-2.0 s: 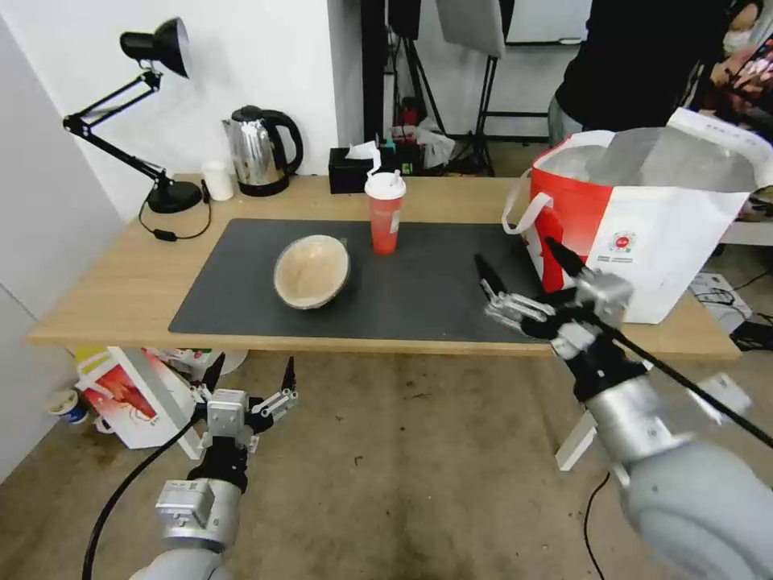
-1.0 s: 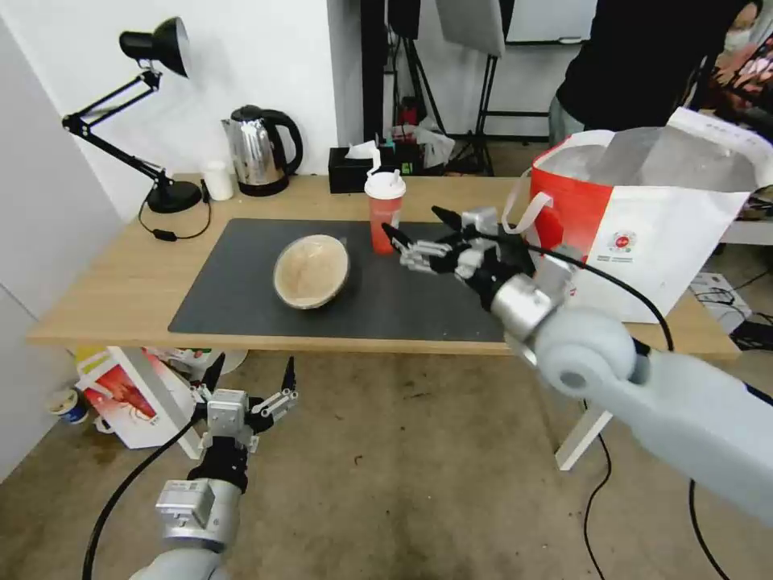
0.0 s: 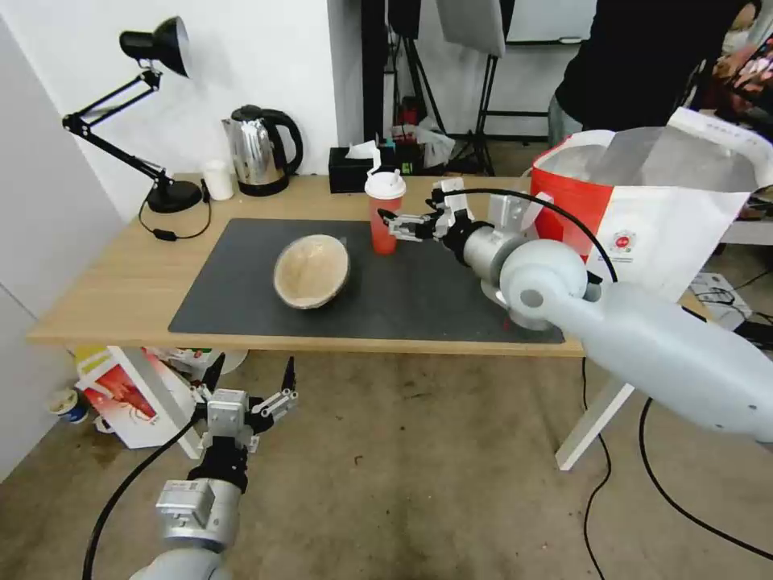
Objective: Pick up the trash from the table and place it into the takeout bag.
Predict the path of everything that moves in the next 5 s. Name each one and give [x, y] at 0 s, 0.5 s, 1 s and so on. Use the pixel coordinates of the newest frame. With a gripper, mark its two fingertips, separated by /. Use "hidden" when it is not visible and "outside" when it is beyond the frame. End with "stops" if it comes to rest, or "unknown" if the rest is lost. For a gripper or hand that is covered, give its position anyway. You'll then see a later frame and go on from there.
red cup with white lid: [385, 211] [385, 211] [385, 211] [385, 211] [385, 211] [385, 211] [384, 211] [406, 189] [432, 162] [459, 134] [565, 90]
right gripper: [378, 209]/[425, 199] [375, 206]/[418, 196] [373, 203]/[412, 193] [367, 203]/[403, 193] [367, 209]/[401, 198] [364, 208]/[398, 198] [362, 207]/[394, 197] [386, 184]/[417, 175] [417, 156]/[447, 148] [448, 128]/[476, 121] [552, 84]/[582, 79]

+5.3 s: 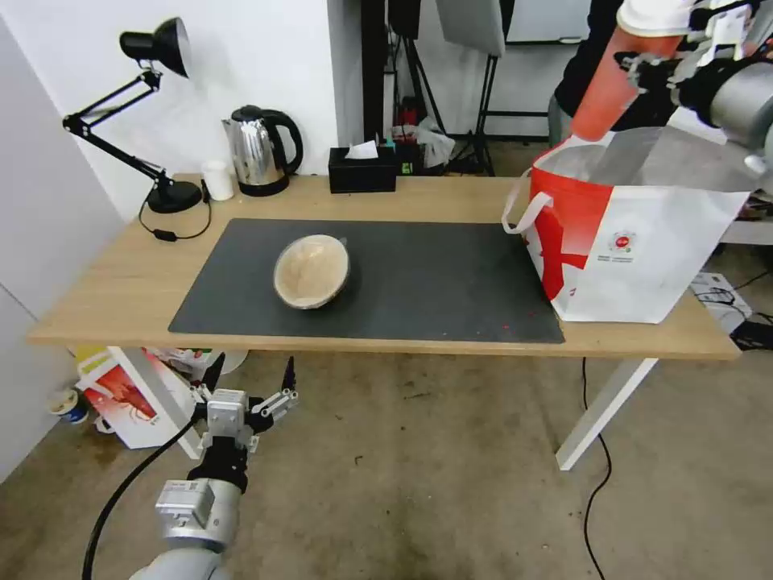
red cup with white lid: [628, 63] [643, 89] [646, 117] [636, 137] hidden hidden hidden hidden hidden hidden hidden
right gripper: [615, 57]/[645, 53] [631, 82]/[659, 78] [635, 107]/[662, 102] [624, 122]/[659, 110] [623, 125]/[667, 102] [625, 125]/[668, 103] [618, 103]/[670, 83] [601, 86]/[681, 72] [614, 143]/[715, 140] [604, 196]/[701, 197] [594, 250]/[688, 255]

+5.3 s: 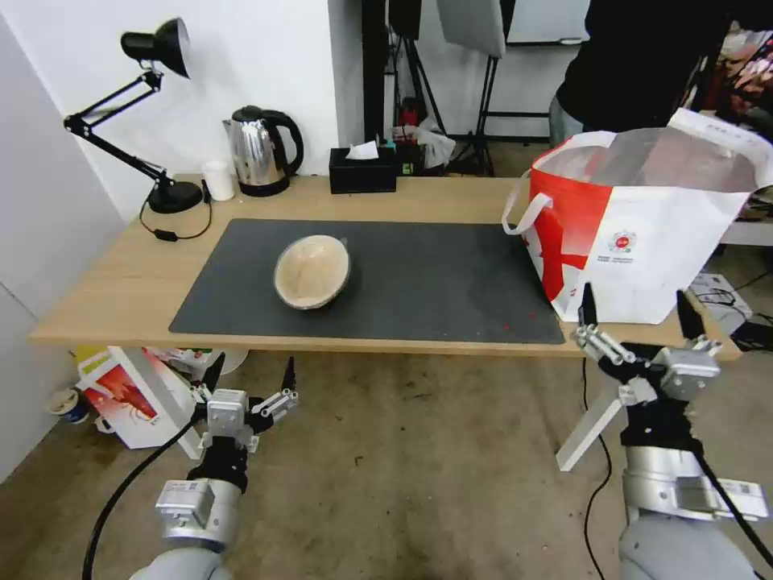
left gripper: [223, 353]/[291, 356] [223, 353]/[291, 356] [223, 353]/[291, 356] [223, 353]/[291, 356] [223, 353]/[291, 356] [223, 353]/[291, 356] [223, 353]/[291, 356] [223, 353]/[291, 356] [223, 353]/[291, 356] [223, 352]/[291, 355] [222, 328]/[287, 321]
right gripper: [588, 283]/[680, 290] [570, 308]/[655, 315] [551, 333]/[631, 339] [534, 353]/[609, 358] [523, 355]/[596, 355] [516, 363]/[586, 359] [514, 367]/[584, 363] [514, 369]/[583, 366] stops

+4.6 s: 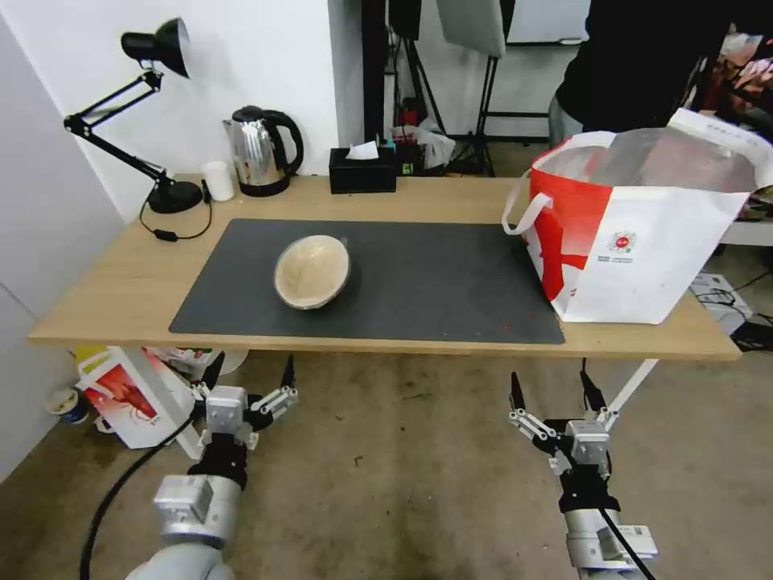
left gripper: [223, 352]/[291, 354] [222, 323]/[286, 313] [220, 321]/[279, 302] [243, 330]/[287, 290] [258, 330]/[290, 279] [261, 320]/[285, 271] [265, 309]/[281, 262] [258, 306]/[278, 261] stops

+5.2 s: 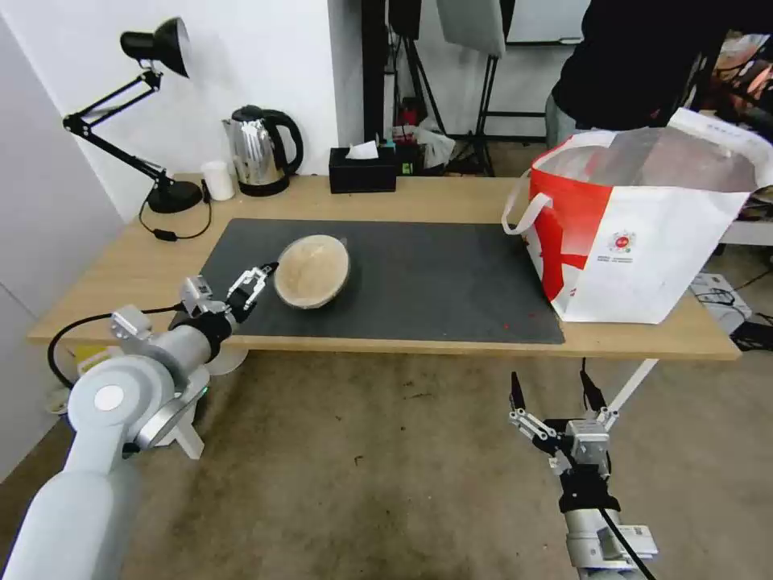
beige disposable bowl: [312, 272] [312, 272] [312, 272] [312, 272] [312, 272] [312, 272] [314, 272] [315, 271] [316, 270] [318, 268] [314, 238]
left gripper: [257, 302]/[278, 262] [263, 304]/[284, 265] [273, 303]/[295, 265] [281, 302]/[302, 265] [286, 303]/[308, 266] [291, 303]/[313, 267] [295, 302]/[317, 266] [299, 299]/[316, 270] [303, 293]/[312, 278] [306, 288]/[309, 283] [302, 260]/[306, 255]

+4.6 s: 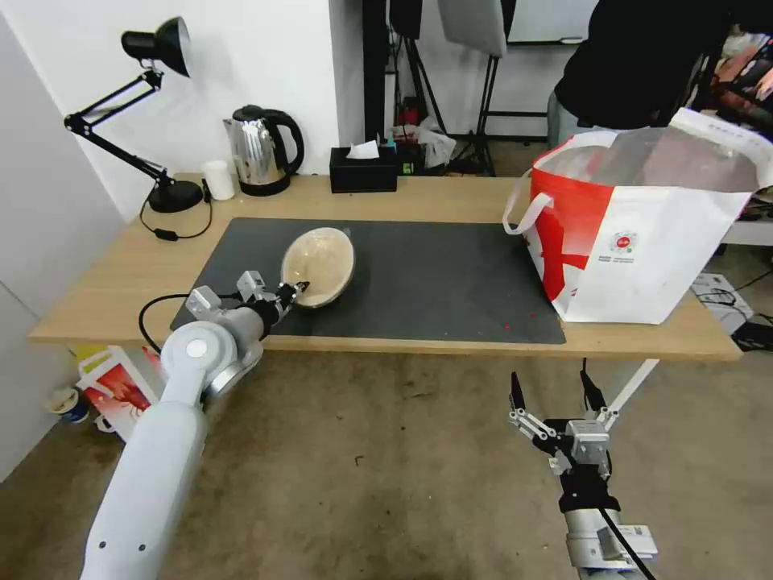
beige disposable bowl: [318, 267] [314, 216] [336, 115] [439, 56] [511, 55] [577, 52] [591, 88] [584, 137] [581, 153] hidden hidden
left gripper: [306, 286]/[309, 282] [301, 239]/[305, 234] [318, 142]/[321, 136] [413, 83]/[417, 77] [480, 78]/[483, 72] [543, 72]/[545, 66] [557, 105]/[560, 99] [554, 150]/[556, 144] [551, 166]/[554, 161] [568, 179]/[587, 159] [589, 158]/[616, 130]

